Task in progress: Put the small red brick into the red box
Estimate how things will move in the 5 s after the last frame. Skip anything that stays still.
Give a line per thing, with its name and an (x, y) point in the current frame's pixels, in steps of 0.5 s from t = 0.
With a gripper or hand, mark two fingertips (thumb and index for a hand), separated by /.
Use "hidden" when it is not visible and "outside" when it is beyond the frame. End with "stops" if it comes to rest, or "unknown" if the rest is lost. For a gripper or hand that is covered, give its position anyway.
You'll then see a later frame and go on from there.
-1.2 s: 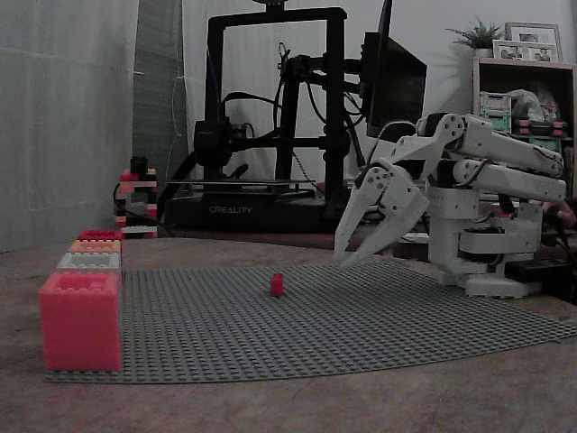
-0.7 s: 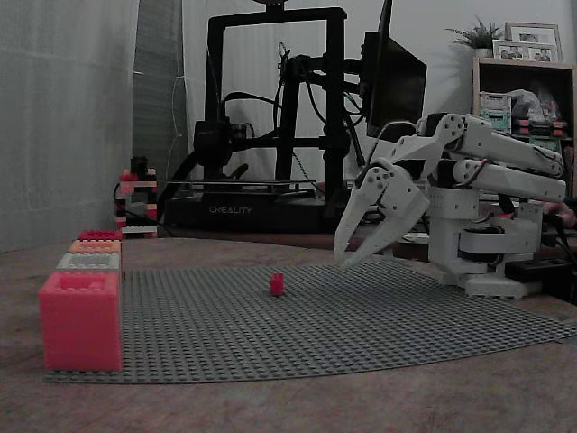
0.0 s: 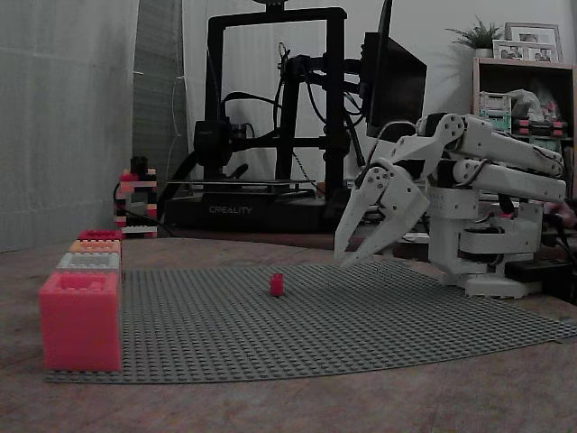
small red brick: (277, 285) (277, 285) (277, 285) (277, 285) (277, 285) (277, 285) (277, 285) (277, 285) (248, 260) (172, 217) (122, 208)
human hand on the right: (554, 215)/(545, 207) outside outside outside outside (531, 144)/(533, 134) (527, 142)/(527, 132) (524, 141)/(522, 131) (521, 140)/(519, 131) (511, 144)/(507, 135) (502, 148)/(498, 138)
gripper: (340, 264)/(340, 264) (340, 264)/(340, 264) (341, 265)/(341, 264) (343, 266)/(343, 266) (310, 210)/(310, 210) (300, 248)/(266, 238) (293, 276)/(259, 269) (290, 289)/(261, 284) (277, 287)/(270, 286) (159, 211)/(155, 207) (114, 213)/(110, 208)

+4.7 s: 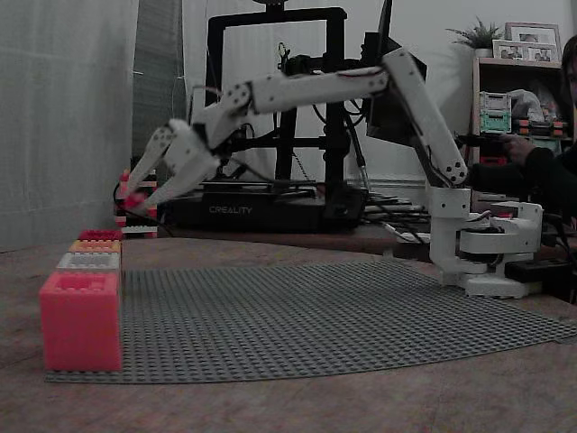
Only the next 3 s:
small red brick: (134, 200) (114, 213) hidden hidden hidden hidden hidden
human hand on the left: outside outside outside (490, 176)/(484, 162) (503, 191)/(496, 179) outside outside
human hand on the right: (505, 146)/(500, 137) (500, 149)/(497, 139) (504, 149)/(499, 138) (540, 144)/(540, 135) (551, 173)/(555, 165) (563, 182)/(564, 173) outside
gripper: (132, 208)/(128, 204) (112, 219)/(107, 213) (108, 222)/(101, 212) (190, 160)/(190, 160) (346, 246)/(346, 246) (354, 253)/(354, 253) (355, 256)/(355, 256)

